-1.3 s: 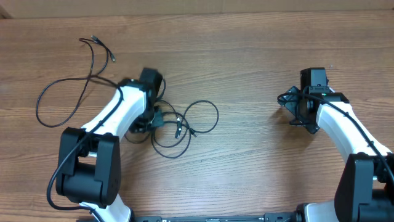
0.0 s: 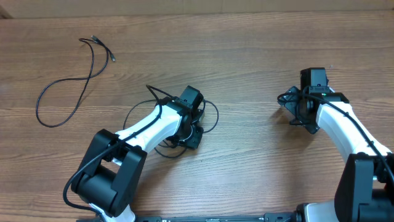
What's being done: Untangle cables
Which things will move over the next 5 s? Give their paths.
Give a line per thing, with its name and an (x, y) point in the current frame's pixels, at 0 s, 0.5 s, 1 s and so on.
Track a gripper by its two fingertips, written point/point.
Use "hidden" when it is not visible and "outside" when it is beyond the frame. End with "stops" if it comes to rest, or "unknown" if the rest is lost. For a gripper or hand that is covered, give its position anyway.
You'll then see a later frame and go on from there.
thin black USB cable: (158, 124) (158, 124) (158, 124) (158, 124) (158, 124) (158, 124) (160, 121) (161, 121) (160, 123) (162, 127) (167, 142)
robot's left gripper: (188, 143)/(195, 145) (185, 139)/(197, 143) (175, 138)/(186, 142) (177, 138)/(185, 141) (179, 139)/(185, 142) (180, 144)/(180, 144) (196, 128)/(196, 128) (193, 97)/(193, 98) (169, 102)/(170, 102) (178, 107)/(178, 107) (183, 130)/(183, 130)

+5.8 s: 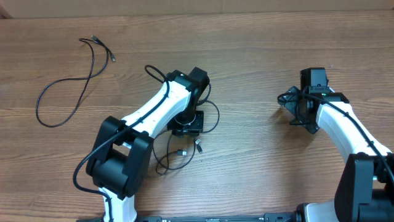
thin black USB cable: (174, 150) (174, 159) (174, 159) (174, 159) (174, 159) (174, 159) (173, 161) (174, 138) (126, 97) (70, 65) (44, 82)
robot's left gripper: (184, 136)/(193, 136) (185, 133)/(193, 132) (186, 140)/(201, 133) (186, 146)/(197, 137) (185, 143)/(193, 135) (186, 141)/(191, 136) (183, 145)/(183, 145) (182, 110)/(183, 109) (161, 67)/(161, 67) (95, 52)/(95, 52) (44, 53)/(44, 53)

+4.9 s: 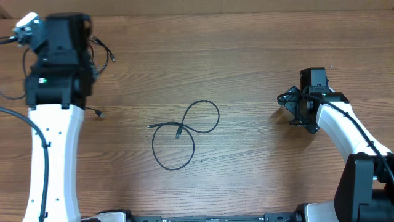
thin black USB cable: (44, 83) (44, 77) (71, 99) (79, 102) stops
black figure-eight cable: (184, 133) (184, 133) (184, 133) (184, 133) (184, 133) (184, 133) (185, 133) (185, 134) (186, 135) (188, 139) (190, 142)
robot's left gripper: (49, 55)/(50, 55) (54, 61)/(54, 61) (76, 82)/(77, 82) (68, 90)/(89, 79) (102, 102)/(121, 89) (144, 113)/(163, 105) (171, 122)/(196, 119) (180, 122)/(205, 122) (180, 122)/(205, 122) (199, 133)/(199, 133) (199, 134)/(199, 134)

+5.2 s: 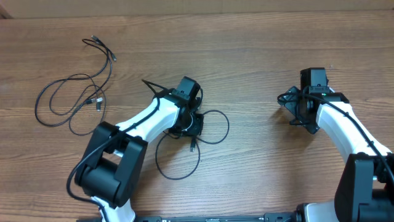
black figure-eight cable: (191, 144) (191, 144) (191, 144) (191, 144) (189, 143) (188, 142) (190, 131) (188, 113) (192, 105) (201, 115) (201, 121)
robot's left gripper: (192, 132)/(197, 132) (187, 133)/(201, 132) (186, 139)/(194, 136) (185, 138)/(199, 132) (193, 136)/(195, 135) (192, 135)/(192, 135) (196, 115)/(197, 115) (185, 116)/(185, 116) (183, 94)/(183, 94) (190, 122)/(190, 122) (191, 138)/(191, 138)

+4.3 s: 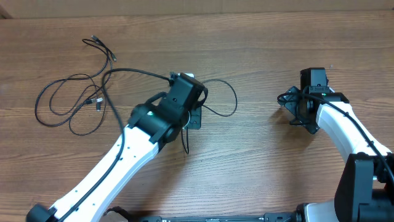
black figure-eight cable: (201, 113) (201, 119) (202, 125) (202, 131) stops
robot's left gripper: (188, 111)/(188, 111) (191, 134)/(191, 134) (191, 139)/(191, 139) (191, 139)/(191, 139) (191, 138)/(191, 138) (191, 139)/(191, 139) (191, 138)/(191, 138) (191, 137)/(194, 137) (183, 138)/(200, 138) (179, 132)/(208, 133) (190, 122)/(211, 121)

